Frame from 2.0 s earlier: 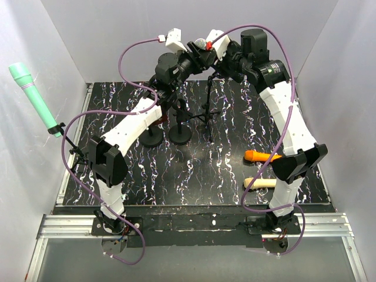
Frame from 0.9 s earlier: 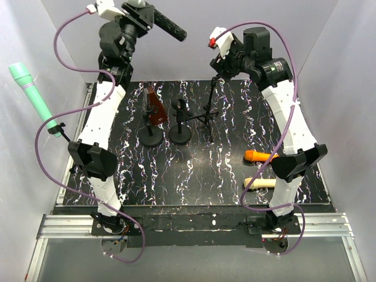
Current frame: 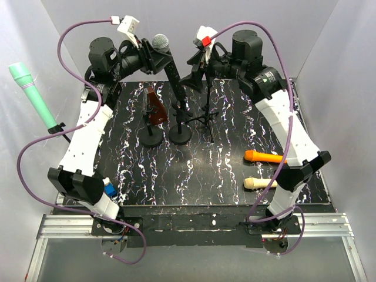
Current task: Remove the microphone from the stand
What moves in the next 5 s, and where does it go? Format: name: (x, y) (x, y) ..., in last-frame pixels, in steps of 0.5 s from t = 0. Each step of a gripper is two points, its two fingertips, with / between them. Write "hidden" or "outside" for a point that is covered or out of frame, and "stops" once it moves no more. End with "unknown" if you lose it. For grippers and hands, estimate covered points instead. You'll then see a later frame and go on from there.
black microphone with silver head: (170, 68) (179, 76) (198, 95) (254, 141) (267, 133) (270, 133) (269, 140) (269, 146) stops
robot's left gripper: (166, 54)/(172, 56) (178, 61)/(184, 65) (172, 62)/(187, 76) (168, 72)/(183, 88) (171, 75)/(185, 89) (170, 75)/(184, 90) (170, 75)/(184, 91) (171, 76)/(185, 91) (171, 76)/(185, 91) (173, 79)/(186, 95) (166, 79)/(180, 96)
robot's right gripper: (179, 80)/(187, 62) (171, 84)/(175, 76) (188, 105)/(191, 97) (249, 147)/(252, 138) (267, 137)/(268, 129) (271, 142)/(272, 135) (271, 149)/(271, 142) (269, 152)/(271, 141) (271, 149)/(273, 137) (246, 108)/(254, 101) (214, 89)/(220, 82)

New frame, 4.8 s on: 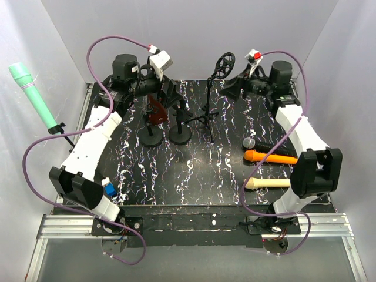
black tripod stand with shock mount: (213, 98) (212, 96) (211, 95) (217, 107) (224, 123) (230, 133) (233, 139) (233, 142) (233, 143) stops
robot's left gripper: (169, 80)/(183, 96) (163, 79)/(177, 96) (159, 83)/(173, 101) (162, 88)/(176, 105) (186, 106)/(193, 123) (207, 140)/(209, 154) (219, 136)/(221, 147) (222, 143)/(224, 151) (223, 143)/(225, 148) (219, 148)/(221, 151) (219, 151)/(221, 150)
robot's right gripper: (220, 90)/(227, 82) (211, 89)/(217, 82) (204, 91)/(207, 87) (209, 93)/(209, 92) (219, 111)/(220, 110) (226, 126)/(228, 125) (227, 129)/(228, 128) (227, 133)/(229, 132) (228, 133)/(230, 132) (225, 137)/(227, 135) (225, 138)/(226, 136)

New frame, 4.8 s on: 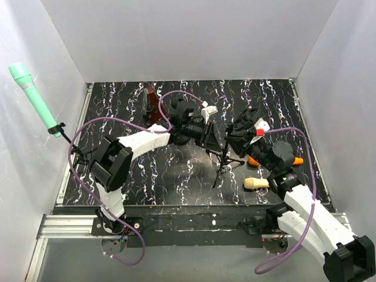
robot's left gripper: (220, 149)/(221, 150) (214, 151)/(221, 150) (211, 144)/(213, 158) (218, 148)/(219, 162) (218, 149)/(219, 161) (219, 152)/(220, 165) (215, 145)/(219, 156) (217, 148)/(219, 155) (217, 149)/(218, 153) (215, 153)/(216, 153) (209, 147)/(215, 149)

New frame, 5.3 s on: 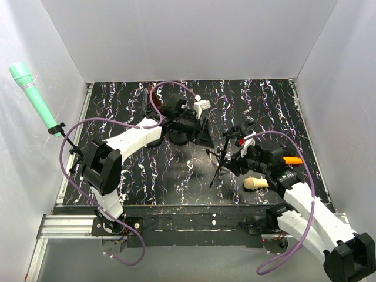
black microphone with silver head: (269, 148) (269, 148) (269, 148) (269, 148) (270, 147) (271, 143) (272, 132) hidden (288, 105) stops
black tripod stand with shock mount: (229, 153) (226, 162) (226, 162) (226, 162) (226, 157) (223, 143) (215, 117) (216, 111) stops
robot's left gripper: (209, 143)/(214, 146) (208, 136)/(213, 141) (207, 115)/(213, 124) (200, 106)/(207, 118) (193, 100)/(201, 113) (182, 94)/(191, 106) (179, 96)/(188, 107) (177, 97)/(186, 108) (164, 82)/(176, 96) (53, 58)/(82, 63) (14, 88)/(50, 84)
robot's right gripper: (224, 164)/(231, 156) (238, 179)/(245, 167) (242, 169)/(252, 153) (233, 158)/(240, 137) (225, 151)/(228, 133) (220, 132)/(222, 121) (211, 101)/(215, 91) (211, 95)/(217, 84) (212, 87)/(224, 71) (211, 82)/(223, 66) (206, 83)/(216, 66)

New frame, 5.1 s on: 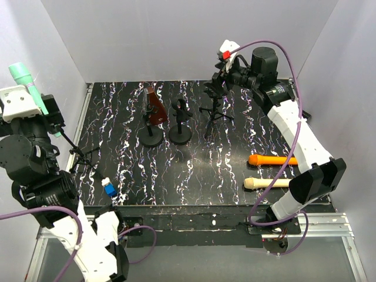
green microphone: (35, 99) (35, 99) (36, 98) (48, 96) (74, 94) (100, 92) (117, 92) (117, 86) (120, 77) (128, 69) (139, 66)
black tripod stand with clip: (76, 150) (76, 150) (77, 150) (85, 150) (98, 150) (110, 152) (116, 152) (111, 151) (108, 150) stops
robot's left gripper: (4, 101)/(41, 92) (30, 125)/(55, 113) (45, 128)/(60, 121) (56, 124)/(65, 120) (83, 119)/(92, 118) (105, 119)/(112, 120) (121, 119)/(125, 121) (120, 112)/(125, 113) (120, 103)/(125, 106) (127, 96)/(131, 98) (138, 92)/(141, 95)
robot's right gripper: (204, 82)/(215, 66) (201, 86)/(211, 69) (201, 88)/(210, 72) (201, 93)/(210, 78) (202, 97)/(211, 82) (205, 99)/(214, 84) (205, 98)/(214, 83) (205, 98)/(214, 84) (185, 77)/(191, 63) (151, 78)/(156, 67) (134, 66)/(144, 59)

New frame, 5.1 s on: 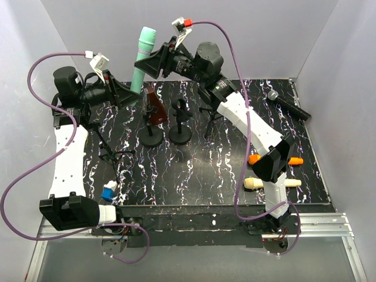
green microphone: (142, 65) (150, 67) (161, 65) (235, 73) (259, 106) (278, 135) (274, 145) stops
black tripod stand with clip: (108, 150) (108, 150) (108, 150) (108, 150) (108, 150) (108, 150) (108, 150) (108, 150) (108, 150) (114, 149) (126, 148)
robot's left gripper: (139, 92)/(142, 95) (146, 92)/(149, 95) (146, 87)/(153, 94) (138, 77)/(147, 85) (123, 64)/(139, 71) (107, 68)/(128, 76) (92, 92)/(116, 95) (87, 115)/(110, 116) (90, 121)/(107, 123) (93, 124)/(107, 127) (110, 119)/(119, 122)
robot's right gripper: (136, 62)/(143, 57) (140, 61)/(148, 56) (150, 61)/(154, 57) (271, 63)/(280, 58) (279, 122)/(283, 116) (269, 141)/(270, 134) (268, 152)/(270, 141) (263, 143)/(268, 132) (258, 142)/(264, 132) (253, 140)/(259, 130) (246, 137)/(252, 127)

